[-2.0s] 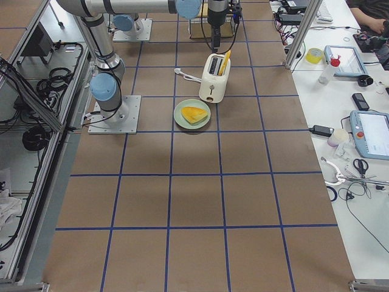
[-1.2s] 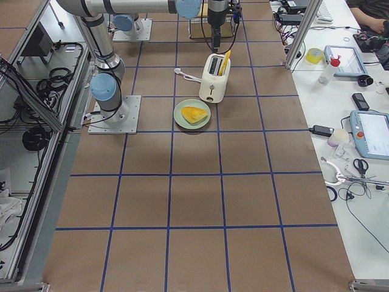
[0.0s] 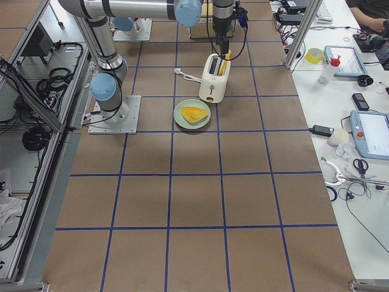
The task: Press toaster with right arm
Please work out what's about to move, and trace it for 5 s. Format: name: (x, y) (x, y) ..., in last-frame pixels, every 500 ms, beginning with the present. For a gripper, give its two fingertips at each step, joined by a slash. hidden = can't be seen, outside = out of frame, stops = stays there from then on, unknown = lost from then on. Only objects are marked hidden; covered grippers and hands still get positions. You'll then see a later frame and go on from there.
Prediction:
black robot gripper: (223, 56)/(225, 56) (221, 69)/(223, 69) (218, 77)/(220, 77) (216, 82)/(217, 82) (213, 87)/(215, 87) (212, 87)/(214, 87) (212, 86)/(213, 86) (211, 88)/(213, 88) (211, 89)/(213, 89) stops

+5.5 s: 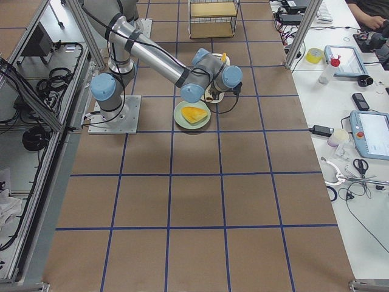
black robot gripper: (210, 92)/(212, 92) (210, 94)/(212, 94) (210, 96)/(212, 96) (210, 90)/(212, 91) (211, 82)/(213, 83) (211, 74)/(213, 75) (210, 63)/(212, 63) (210, 53)/(212, 53) (211, 46)/(213, 46) (212, 42)/(214, 42) (212, 45)/(214, 45)

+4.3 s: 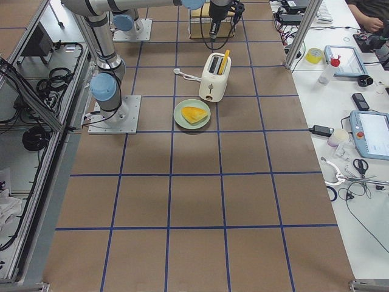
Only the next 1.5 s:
black robot gripper: (211, 41)/(213, 41) (212, 44)/(214, 44) (213, 47)/(215, 47) (213, 49)/(215, 49)

